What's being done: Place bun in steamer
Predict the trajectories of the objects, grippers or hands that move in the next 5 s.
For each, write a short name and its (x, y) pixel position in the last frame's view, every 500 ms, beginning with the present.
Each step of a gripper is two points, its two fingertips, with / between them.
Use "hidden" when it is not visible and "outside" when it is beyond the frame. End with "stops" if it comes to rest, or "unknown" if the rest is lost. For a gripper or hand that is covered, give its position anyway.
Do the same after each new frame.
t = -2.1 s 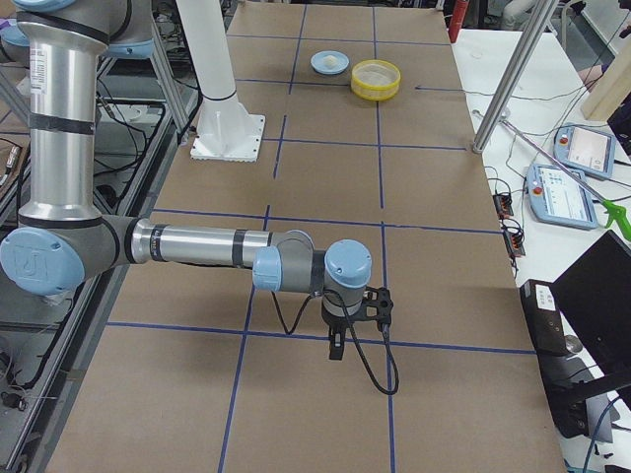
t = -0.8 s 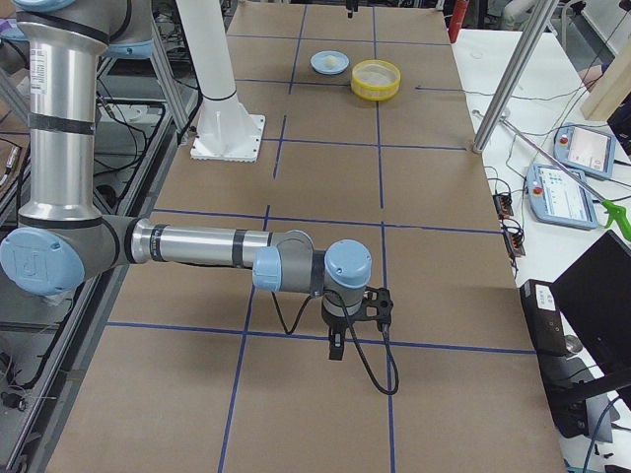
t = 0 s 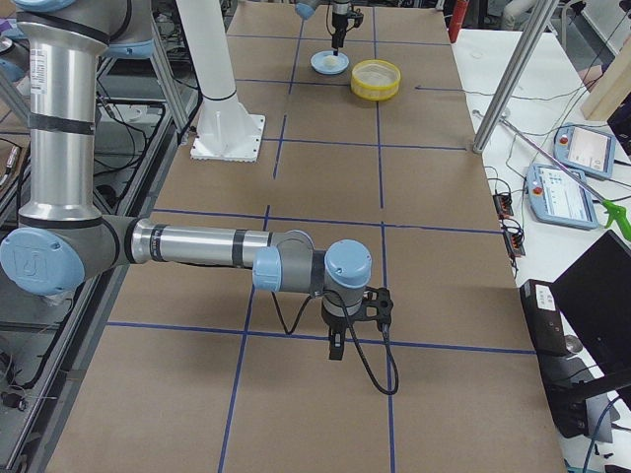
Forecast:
white bun: (330, 61) (330, 61) (330, 61) (330, 61) (330, 61) (330, 61) (331, 61) (343, 61) (354, 60) (365, 62) (373, 70)
robot's left gripper: (339, 52)/(334, 59) (340, 56)/(334, 64) (335, 61)/(330, 69) (332, 62)/(327, 69) (330, 63)/(325, 70) (330, 65)/(326, 71) (329, 67)/(327, 70) (333, 61)/(331, 64) (345, 59)/(344, 62) (365, 67)/(365, 70) (373, 75)/(373, 78)

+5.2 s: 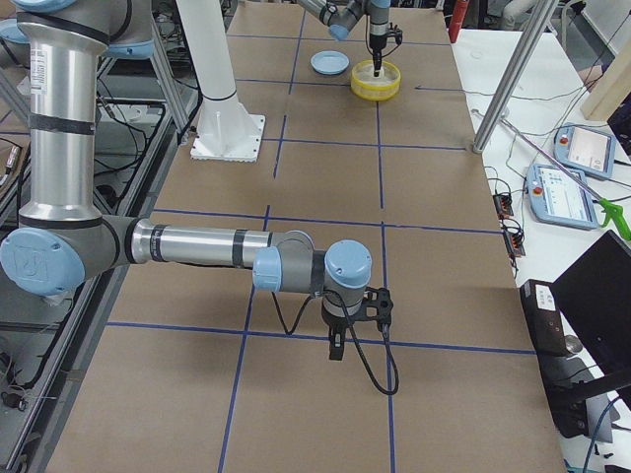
robot's left gripper: (374, 77)/(374, 80) (373, 79)/(374, 83) (372, 80)/(373, 84) (370, 81)/(371, 85) (369, 82)/(369, 87) (369, 76)/(371, 86) (379, 56)/(381, 65) (377, 24)/(374, 33) outside/(356, 6) outside/(344, 1) outside

